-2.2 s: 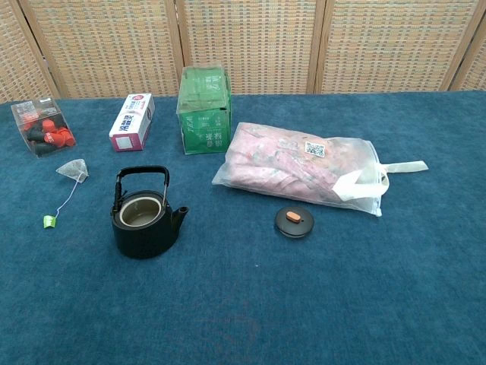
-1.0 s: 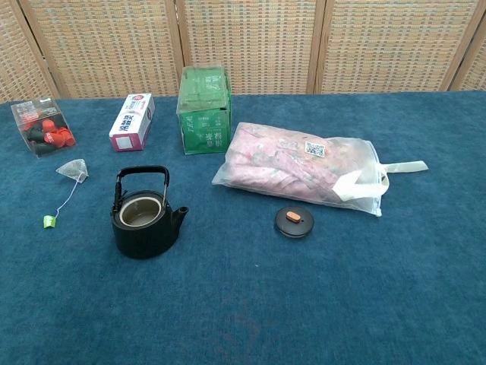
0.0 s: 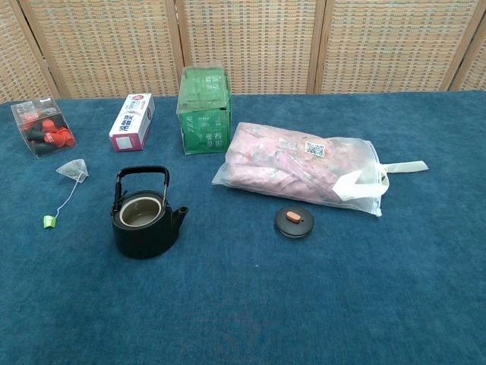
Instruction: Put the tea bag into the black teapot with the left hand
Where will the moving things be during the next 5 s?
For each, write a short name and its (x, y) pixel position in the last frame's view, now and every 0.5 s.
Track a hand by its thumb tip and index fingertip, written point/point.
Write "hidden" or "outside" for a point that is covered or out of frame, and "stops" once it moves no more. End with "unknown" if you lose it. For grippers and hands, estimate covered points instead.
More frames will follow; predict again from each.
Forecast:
pyramid tea bag with green tag: (74, 170) (74, 170) (74, 170) (74, 170) (74, 170) (74, 170) (73, 170) (74, 182) (94, 189) (120, 158) (133, 164)
left robot hand: outside (16, 201)/(24, 193) (36, 216)/(45, 208) (47, 224)/(55, 216) (49, 227)/(54, 222) (50, 226)/(51, 223) (49, 208)/(48, 206) (43, 156)/(42, 153) (53, 103)/(51, 99) (78, 80)/(78, 76) (93, 71)/(92, 67)

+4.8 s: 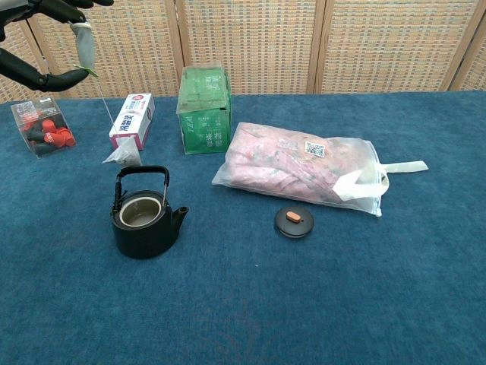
pyramid tea bag with green tag: (125, 154) (144, 179) (142, 186) (141, 201) (141, 204) stops
left robot hand: (88, 72)/(87, 68) (99, 69)/(99, 65) (96, 93)/(96, 89) (80, 121)/(80, 118) (58, 151)/(57, 148) (42, 189)/(46, 185) (37, 202)/(56, 189) (32, 187)/(63, 169) (43, 178)/(85, 169) (73, 185)/(119, 188) (91, 200)/(133, 204)

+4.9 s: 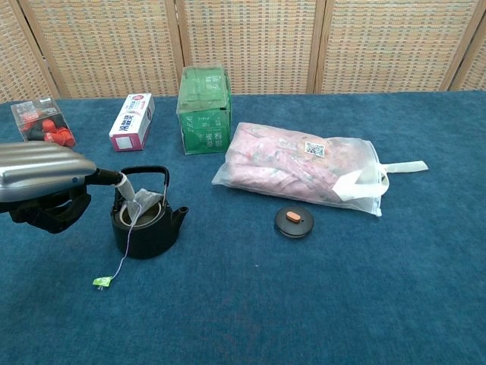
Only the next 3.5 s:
pyramid tea bag with green tag: (141, 204) (143, 211) (142, 214) stops
left robot hand: (90, 196)/(133, 200) (96, 217)/(134, 220) (90, 203)/(132, 206) (100, 205)/(140, 209) (106, 216)/(141, 219) (99, 196)/(141, 197) (55, 162)/(111, 150) outside

